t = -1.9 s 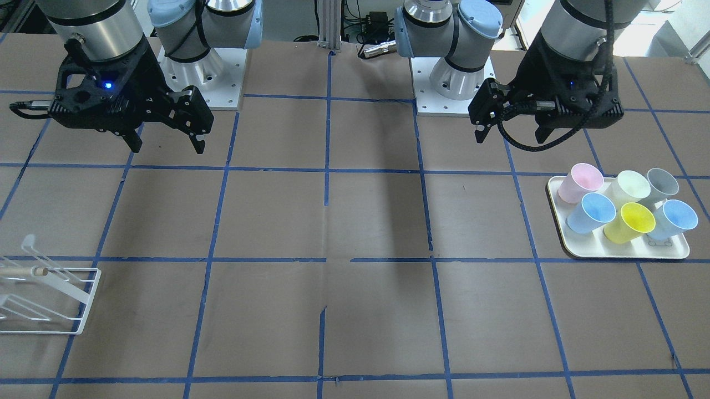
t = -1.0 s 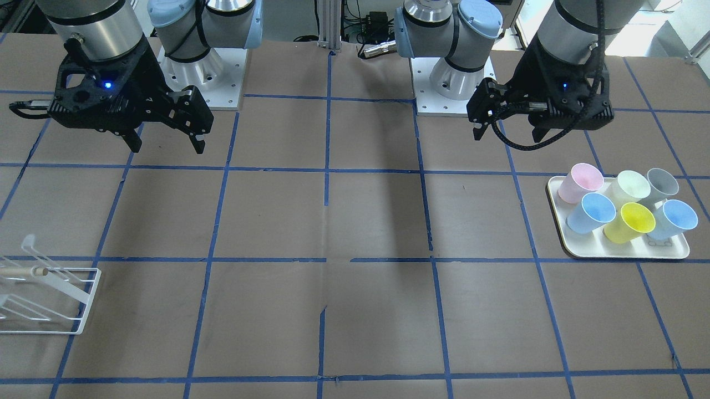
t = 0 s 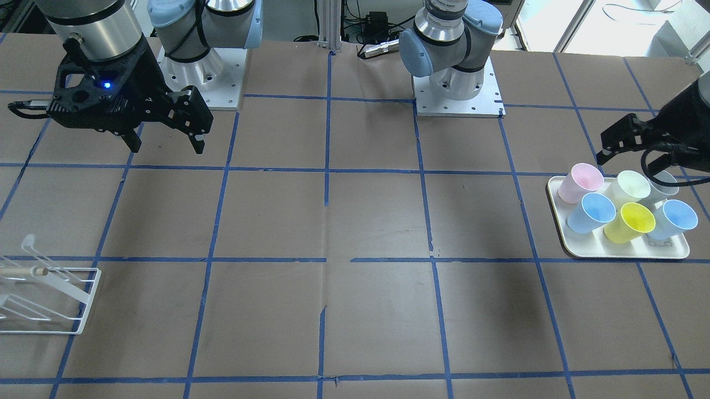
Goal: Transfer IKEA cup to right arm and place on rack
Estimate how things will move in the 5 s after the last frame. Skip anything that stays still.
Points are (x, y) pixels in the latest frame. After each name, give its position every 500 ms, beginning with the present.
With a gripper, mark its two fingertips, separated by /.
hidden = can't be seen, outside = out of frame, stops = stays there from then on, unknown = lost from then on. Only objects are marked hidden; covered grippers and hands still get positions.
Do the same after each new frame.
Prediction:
yellow cup: (629, 223) (629, 223) (629, 223) (629, 223) (629, 223) (629, 223) (628, 222) (627, 221) (637, 220) (655, 220) (577, 200)
robot's left gripper: (648, 171)/(600, 162) (689, 206)/(644, 193) (697, 229)/(655, 212) (690, 240)/(650, 221) (676, 241)/(637, 222) (675, 238)/(638, 221) (665, 237)/(634, 222) (645, 230)/(639, 227) (651, 227)/(650, 227) (676, 228)/(675, 227) (620, 215)/(619, 214)
robot's right gripper: (198, 150)/(141, 149) (198, 150)/(141, 149) (198, 150)/(141, 149) (198, 149)/(141, 148) (198, 150)/(140, 149) (198, 150)/(140, 149) (198, 150)/(140, 149) (197, 150)/(140, 149) (197, 150)/(139, 149) (192, 147)/(134, 146) (163, 121)/(109, 117)

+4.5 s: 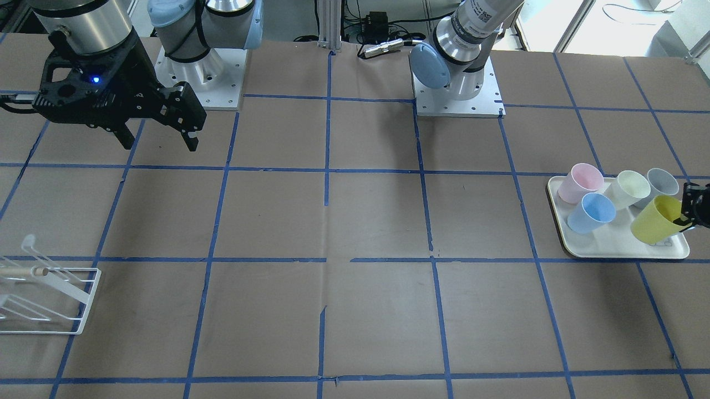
yellow cup: (657, 219) (570, 198) (482, 176) (397, 141) (313, 102) (284, 75) (263, 51) stops
robot's left gripper: (674, 227)/(673, 227) (611, 214)/(610, 213) (494, 191)/(493, 190) (394, 167)/(394, 166) (309, 123)/(309, 121) (275, 88)/(275, 86) (263, 73)/(263, 71) stops
robot's right gripper: (191, 146)/(133, 144) (159, 119)/(106, 115) (143, 110)/(107, 108) (169, 88)/(154, 89) (190, 79)/(186, 69) (213, 84)/(207, 65) (228, 84)/(223, 62) (251, 72)/(243, 51) (252, 69)/(244, 49) stops

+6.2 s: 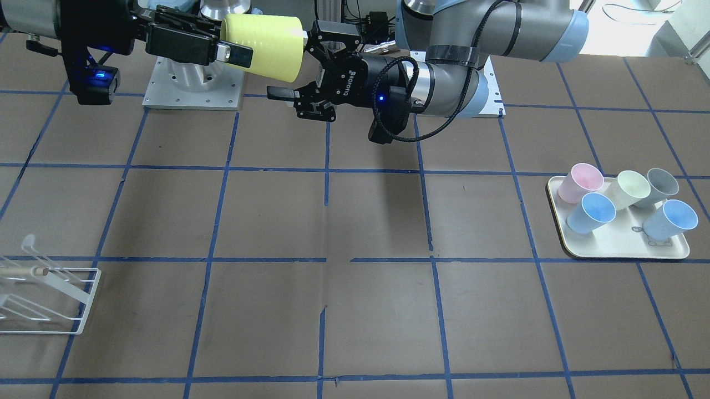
yellow cup: (264, 45) (214, 70) (165, 94) (118, 122) (78, 162) (38, 202) (27, 221) (25, 233) (38, 245) (51, 253) (49, 250)
robot's left gripper: (266, 88)/(273, 42) (291, 103)/(301, 53) (340, 133)/(342, 88) (382, 162)/(370, 126) (432, 193)/(402, 172) (498, 195)/(455, 183) (527, 160)/(474, 150) (534, 144)/(478, 137) stops
robot's right gripper: (249, 57)/(244, 45) (208, 67)/(208, 55) (171, 94)/(159, 87) (114, 117)/(83, 115) (61, 161)/(24, 155) (45, 203)/(5, 198) (25, 215)/outside (29, 228)/outside (37, 240)/(1, 238) (45, 247)/outside (17, 228)/outside

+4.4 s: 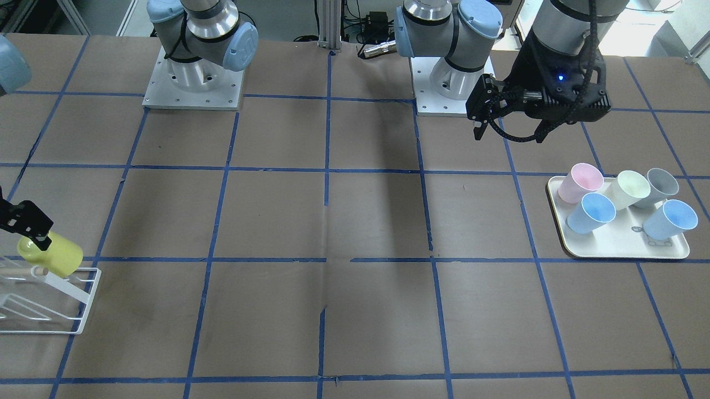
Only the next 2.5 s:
robot's right gripper: (45, 246)/outside (25, 237)/outside outside (25, 127)/outside (132, 129)/(67, 131) (193, 141)/(130, 140)

